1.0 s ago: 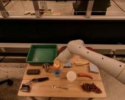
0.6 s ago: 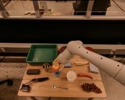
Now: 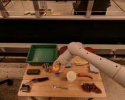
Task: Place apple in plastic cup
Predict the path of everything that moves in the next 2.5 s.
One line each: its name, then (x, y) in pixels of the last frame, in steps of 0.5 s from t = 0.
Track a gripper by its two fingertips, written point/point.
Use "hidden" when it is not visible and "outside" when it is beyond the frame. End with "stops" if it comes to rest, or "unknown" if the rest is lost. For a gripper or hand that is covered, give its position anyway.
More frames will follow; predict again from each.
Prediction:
robot's right gripper: (56, 68)/(55, 67) (57, 70)/(53, 66) (61, 72)/(51, 63) (61, 72)/(51, 62) (61, 72)/(52, 62) (62, 67)/(52, 56)

